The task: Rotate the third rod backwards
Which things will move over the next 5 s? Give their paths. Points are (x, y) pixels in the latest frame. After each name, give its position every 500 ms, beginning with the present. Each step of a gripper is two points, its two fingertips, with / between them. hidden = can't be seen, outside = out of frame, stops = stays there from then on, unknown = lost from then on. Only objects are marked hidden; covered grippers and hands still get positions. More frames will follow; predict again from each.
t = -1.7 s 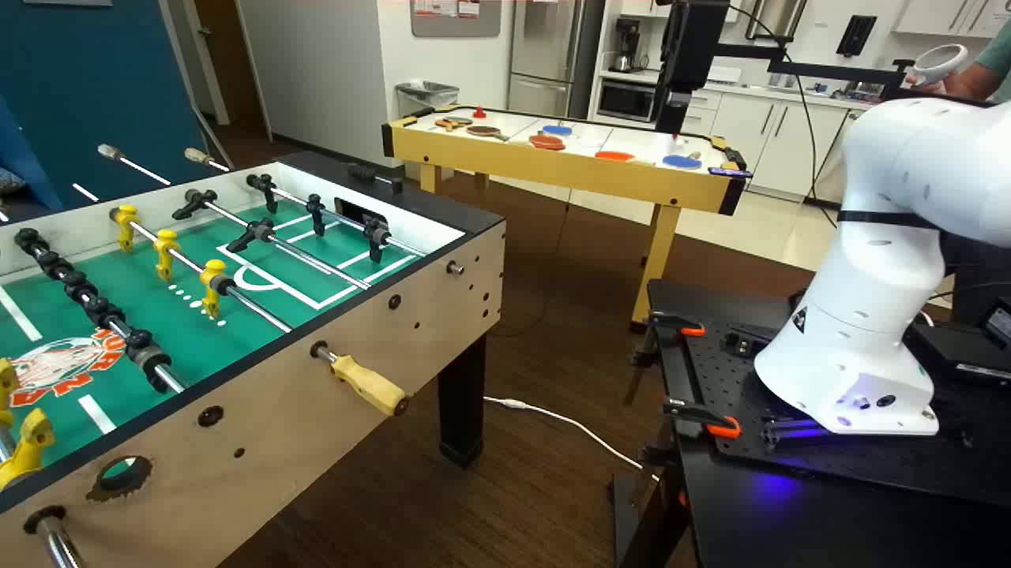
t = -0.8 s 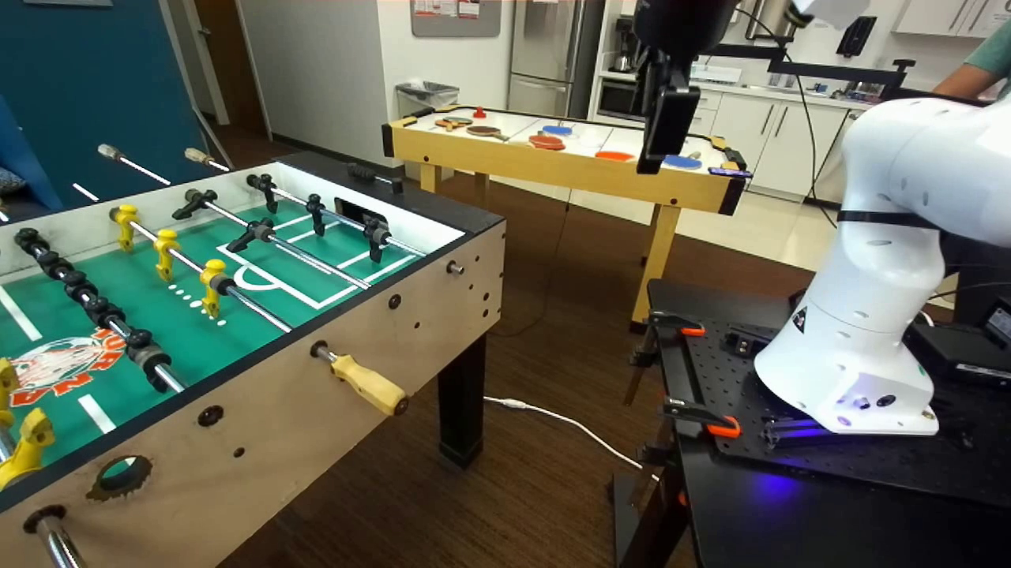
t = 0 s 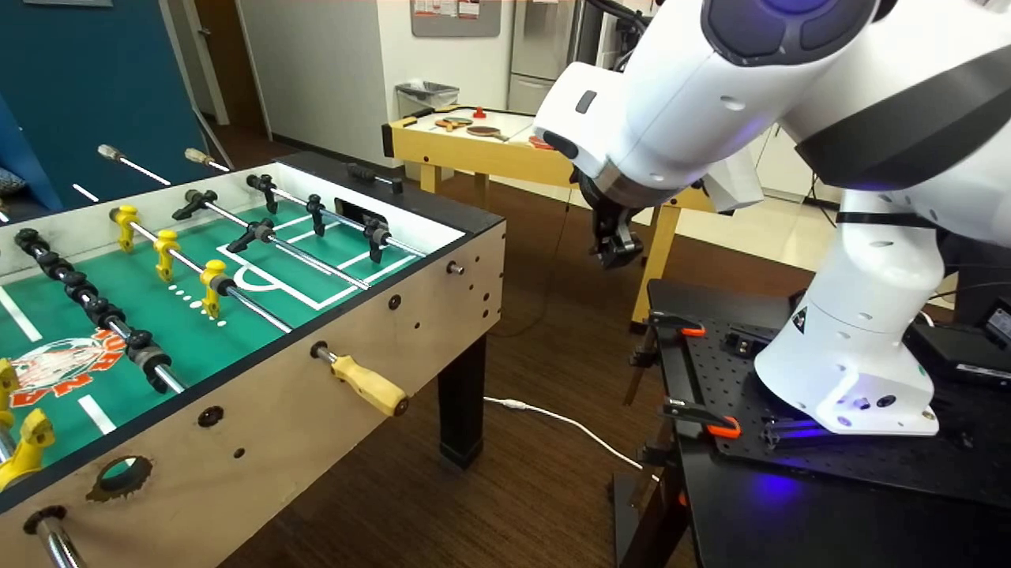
gripper: (575, 184)/(594, 250) (559, 177)/(581, 243) (499, 221)/(533, 276) (472, 273)/(512, 307) (465, 286)/(506, 313) (437, 365)/(483, 356) (399, 419)/(442, 379) (391, 435)/(432, 388) (394, 432)/(435, 386) (392, 434)/(433, 389) (371, 416)/(418, 376)

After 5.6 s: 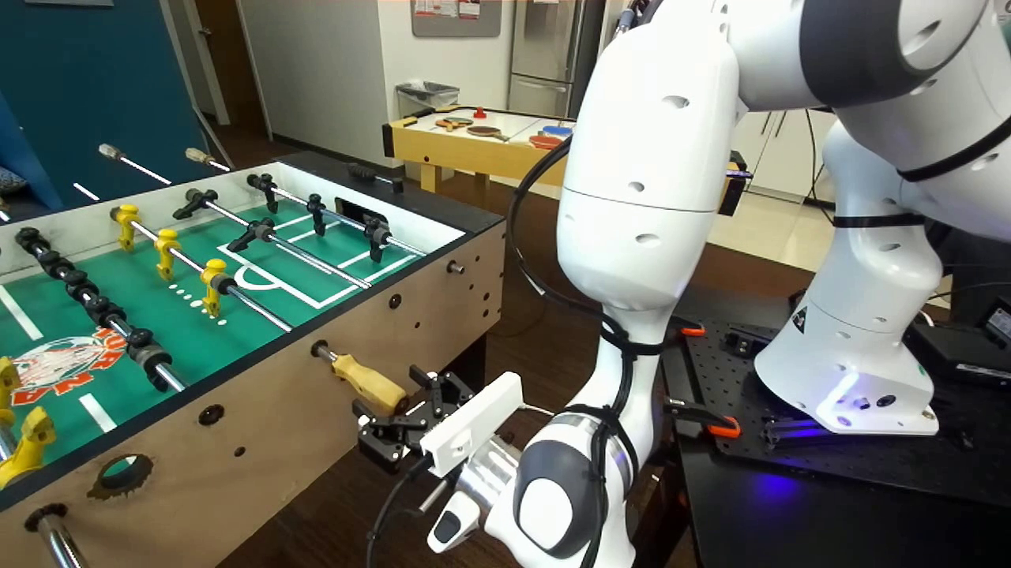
gripper: (359, 407)/(411, 373) (357, 412)/(410, 380) (358, 404)/(397, 382) (366, 397)/(391, 384) (371, 396)/(394, 390) (374, 392)/(394, 395) (374, 392)/(393, 396) (377, 387)/(388, 399) (383, 377)/(383, 396) stops

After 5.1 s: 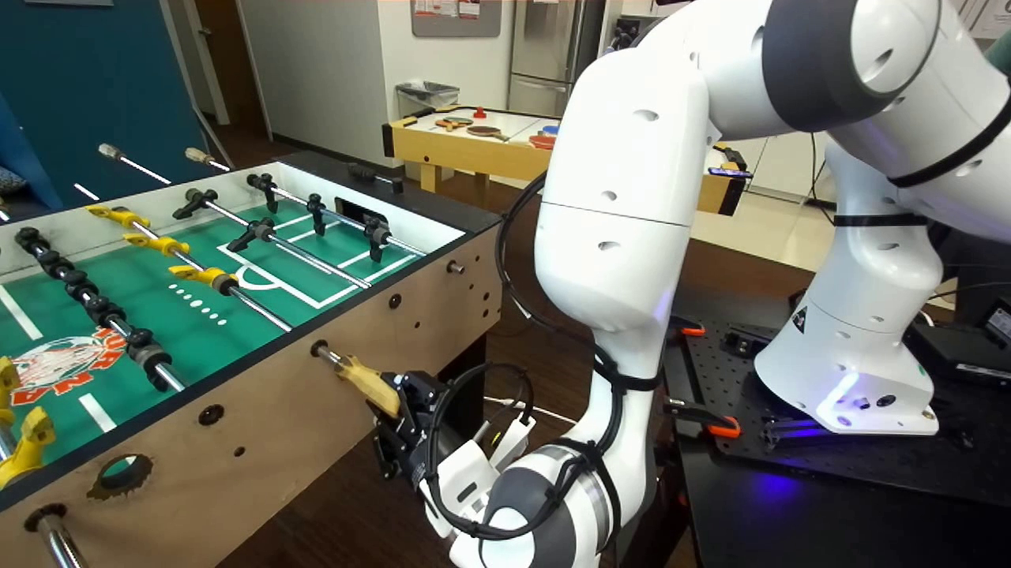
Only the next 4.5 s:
gripper: (387, 376)/(376, 399) (389, 377)/(372, 400) (390, 378)/(369, 400) (389, 381)/(365, 398) (388, 385)/(363, 398) (391, 386)/(366, 399) (418, 396)/(375, 420) (446, 415)/(387, 453) (456, 382)/(393, 423) (448, 343)/(385, 387)

